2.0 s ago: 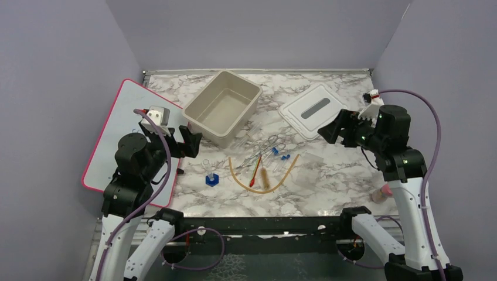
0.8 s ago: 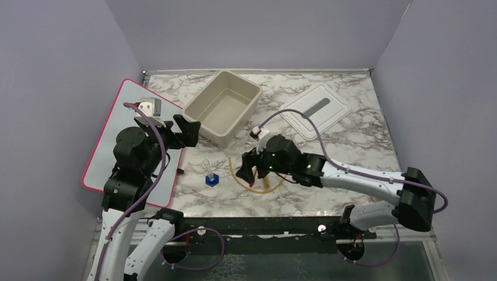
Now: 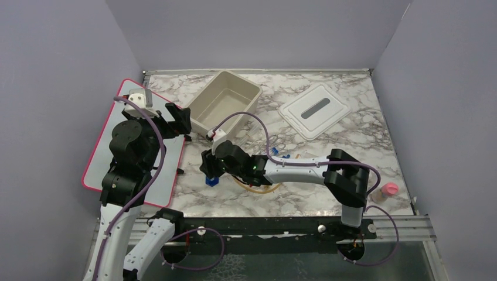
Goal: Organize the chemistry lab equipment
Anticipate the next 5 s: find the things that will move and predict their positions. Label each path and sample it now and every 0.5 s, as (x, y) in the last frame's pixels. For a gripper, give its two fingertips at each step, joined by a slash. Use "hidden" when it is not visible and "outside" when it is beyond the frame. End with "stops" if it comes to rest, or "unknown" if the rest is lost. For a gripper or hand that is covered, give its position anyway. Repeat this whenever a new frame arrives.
graduated cylinder with blue base: (210, 173) (210, 175) (230, 154) (234, 149) (232, 150) (231, 143) (230, 131) (230, 115) (224, 113) (218, 110) (217, 112)
robot's left gripper: (161, 110)/(188, 107) (162, 113)/(189, 110) (202, 122)/(222, 128) (229, 130)/(240, 138) (239, 138)/(242, 141) (238, 141)/(242, 146) (237, 139)/(239, 142) (234, 111)/(237, 113) (221, 109)/(223, 111) (215, 114)/(218, 115) (212, 112)/(216, 115)
robot's right gripper: (201, 168)/(209, 163) (205, 163)/(209, 159) (236, 135)/(239, 133) (240, 131)/(242, 130) (236, 130)/(237, 129) (235, 127)/(236, 126) (235, 127)/(239, 124) (261, 109)/(271, 109) (267, 129)/(279, 131) (268, 134)/(280, 136) (270, 135)/(283, 137)

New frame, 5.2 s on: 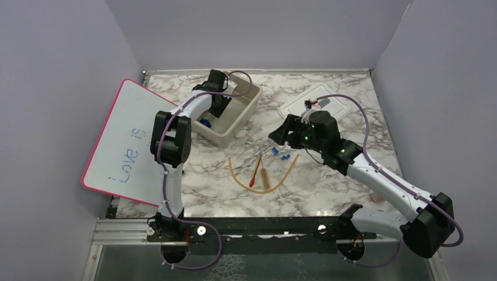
tan test tube brush: (264, 172) (264, 172) (264, 172) (264, 172) (264, 171) (264, 165) (261, 152) (254, 145) (250, 145) (241, 135) (224, 113)
robot's left gripper: (211, 111)/(217, 115) (210, 93)/(218, 97) (208, 97)/(223, 101) (200, 109)/(221, 115) (201, 110)/(222, 116) (201, 109)/(222, 115) (213, 111)/(231, 118) (246, 120)/(252, 124) (253, 121)/(253, 122) (250, 114)/(250, 114) (234, 93)/(234, 93)
robot's right gripper: (270, 135)/(284, 137) (270, 140)/(282, 141) (263, 155)/(271, 154) (261, 161)/(265, 160) (260, 165)/(263, 164) (261, 165)/(261, 165) (258, 141)/(258, 141) (248, 132)/(248, 132) (245, 132)/(245, 132) (249, 135)/(255, 130) (268, 135)/(277, 132)

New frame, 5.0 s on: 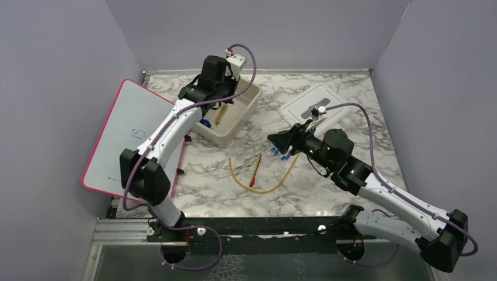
robot's left gripper: (233, 92)/(233, 92) (225, 103)/(225, 103) (223, 105)/(227, 107) (218, 80)/(231, 85) (215, 109)/(228, 114) (217, 107)/(231, 112) (218, 108)/(231, 113) (218, 108)/(232, 114) (229, 114)/(243, 120) (250, 134)/(256, 138) (260, 140)/(263, 141)
robot's right gripper: (269, 135)/(277, 132) (270, 136)/(279, 135) (271, 143)/(280, 143) (260, 148)/(270, 150) (254, 145)/(257, 146) (251, 139)/(255, 142) (253, 140)/(258, 143) (256, 140)/(257, 141) (265, 134)/(265, 134) (264, 131)/(264, 132) (260, 129)/(261, 129)

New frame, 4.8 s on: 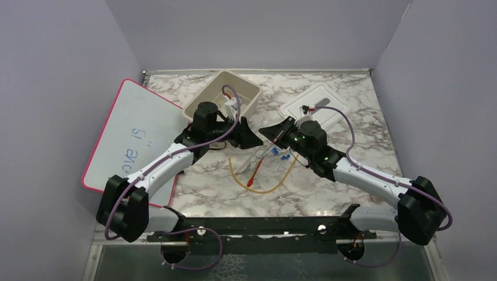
robot's left gripper: (257, 138)/(263, 141) (261, 139)/(261, 140) (253, 114)/(253, 114) (228, 104)/(228, 104) (224, 114)/(224, 114) (220, 111)/(223, 112) (215, 93)/(224, 97) (230, 101)/(240, 106) (260, 132)/(263, 134) (256, 150)/(260, 152) (255, 151)/(258, 153)
robot's right gripper: (261, 130)/(261, 130) (260, 129)/(262, 130) (269, 124)/(274, 127) (284, 131)/(291, 135) (285, 134)/(292, 137) (284, 136)/(292, 140) (277, 142)/(287, 146) (272, 145)/(281, 147) (285, 158)/(292, 161) stops

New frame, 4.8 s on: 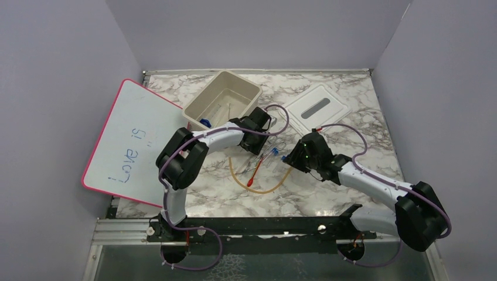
robot's left gripper: (255, 151)/(259, 153) (256, 151)/(256, 151) (259, 126)/(259, 126) (240, 88)/(240, 88) (225, 99)/(225, 99) (225, 103)/(226, 104) (223, 88)/(232, 94) (241, 131)/(252, 141) (242, 164)/(252, 170) (243, 172)/(247, 175) (245, 172)/(245, 172)
robot's right gripper: (285, 160)/(291, 163) (285, 157)/(291, 160) (288, 150)/(293, 153) (289, 150)/(294, 153) (288, 151)/(293, 154) (287, 151)/(293, 155) (284, 151)/(291, 154) (284, 152)/(291, 156) (285, 158)/(291, 163) stops

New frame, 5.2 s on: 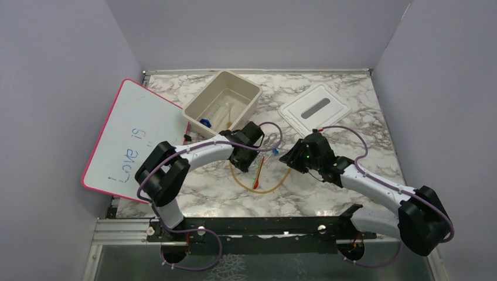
metal crucible tongs: (262, 151) (261, 144) (262, 143) (264, 141) (268, 140) (269, 140) (268, 140) (264, 135) (241, 104) (235, 102) (235, 109)
robot's left gripper: (246, 171)/(246, 171) (248, 164)/(248, 164) (249, 164)/(249, 164) (249, 164)/(249, 164) (249, 147)/(263, 156) (267, 142)/(273, 144) (270, 144)/(272, 145) (265, 139)/(265, 139) (243, 105)/(243, 105) (228, 99)/(228, 99) (234, 112)/(234, 112)
robot's right gripper: (281, 159)/(287, 163) (268, 152)/(275, 158) (262, 140)/(270, 150) (267, 135)/(268, 137) (266, 129)/(267, 129) (265, 131)/(265, 131) (265, 131)/(265, 131) (269, 128)/(273, 132) (283, 129)/(288, 132) (283, 133)/(288, 137) (283, 135)/(288, 139)

